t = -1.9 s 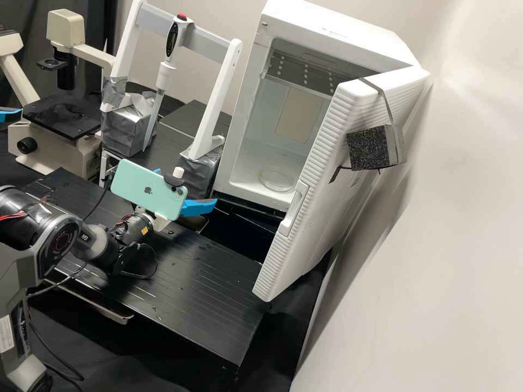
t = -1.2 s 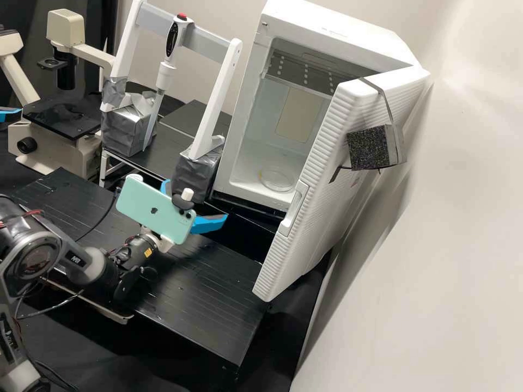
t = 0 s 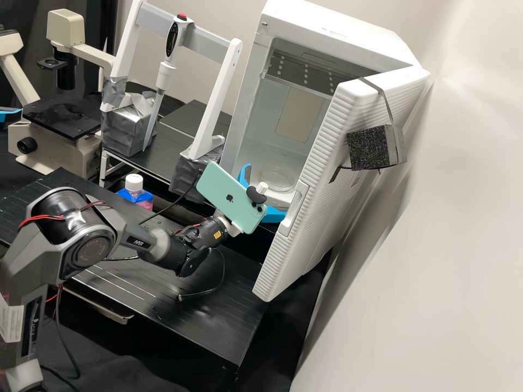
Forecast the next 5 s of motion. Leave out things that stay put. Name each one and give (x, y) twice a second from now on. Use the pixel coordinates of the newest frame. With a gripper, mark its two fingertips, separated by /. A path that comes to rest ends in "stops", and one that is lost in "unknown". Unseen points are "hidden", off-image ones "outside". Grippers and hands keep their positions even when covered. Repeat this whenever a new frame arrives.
clear petri dish lid: (278, 176) (278, 176) (278, 176) (278, 176) (278, 176) (278, 176) (278, 176) (277, 175) (280, 171) (249, 172) (210, 173)
clear petri dish base: (277, 180) (277, 180) (277, 180) (277, 180) (277, 180) (277, 180) (277, 180) (276, 178) (279, 175) (248, 175) (209, 176)
robot's right gripper: (298, 212)/(253, 169) (294, 197)/(249, 161) (300, 197)/(256, 163) (302, 193)/(258, 160) (293, 183)/(263, 162) (293, 184)/(263, 164) (293, 185)/(263, 164) (291, 187)/(262, 165) (305, 182)/(274, 157) (297, 188)/(266, 162) (260, 196)/(225, 167)

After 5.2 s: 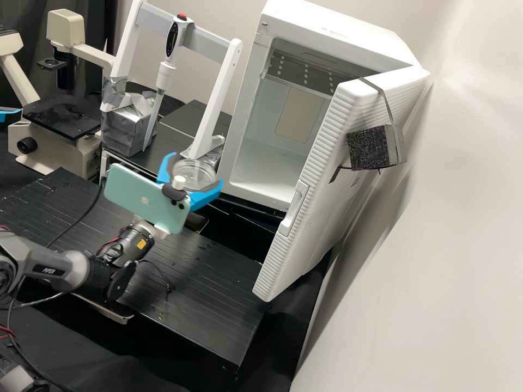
clear petri dish lid: (195, 173) (134, 155) (114, 149) (108, 131) (109, 145) (106, 168) (112, 180) (118, 188) (116, 190) stops
clear petri dish base: (194, 176) (134, 158) (114, 152) (117, 201) stops
robot's right gripper: (217, 182)/(177, 159) (151, 154)/(103, 142) (142, 150)/(94, 140) (137, 131)/(87, 123) (140, 146)/(92, 137) (133, 165)/(85, 155) (143, 182)/(97, 173) (149, 190)/(104, 180) (145, 187)/(99, 177) (146, 195)/(101, 185) (144, 193)/(99, 182)

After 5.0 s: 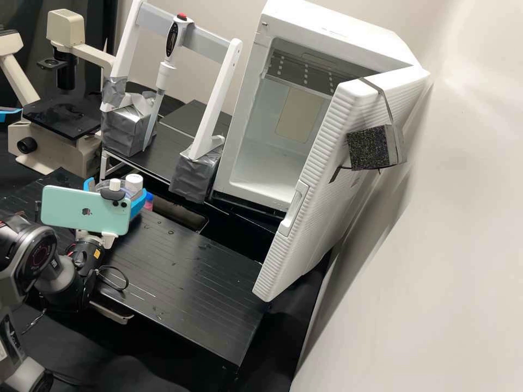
robot's right gripper: (144, 193)/(99, 182) (141, 195)/(96, 185) (140, 194)/(95, 183) (135, 189)/(90, 179) (142, 193)/(97, 184) (144, 194)/(99, 183) (143, 195)/(98, 184) (149, 201)/(88, 186) (152, 203)/(85, 186) (152, 205)/(85, 189) (143, 199)/(98, 188)

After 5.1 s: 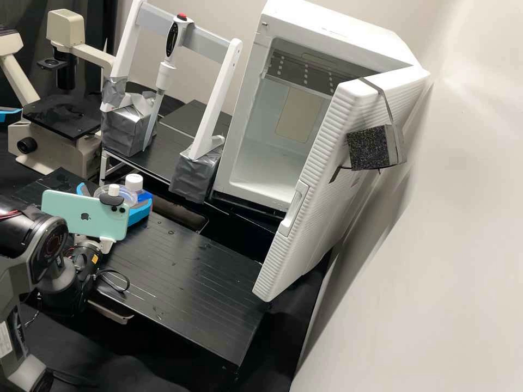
robot's right gripper: (143, 199)/(99, 188) (165, 205)/(99, 191) (137, 200)/(64, 191) (162, 201)/(93, 187) (156, 209)/(87, 197) (144, 205)/(98, 196) (144, 205)/(99, 197) (144, 205)/(99, 196) (138, 202)/(91, 194) (106, 157)/(54, 157) (83, 120)/(33, 124)

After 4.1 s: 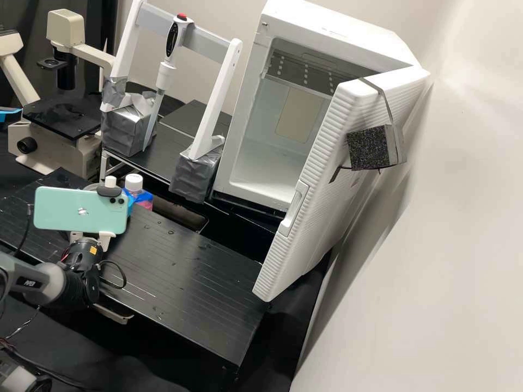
robot's right gripper: (130, 199)/(82, 192) (99, 145)/(46, 146) (81, 117)/(32, 120) (75, 102)/(29, 103) (75, 101)/(31, 102) (83, 104)/(42, 104) (82, 101)/(41, 102) (87, 102)/(47, 101) (97, 107)/(37, 106) (93, 110)/(31, 110) (74, 83)/outside

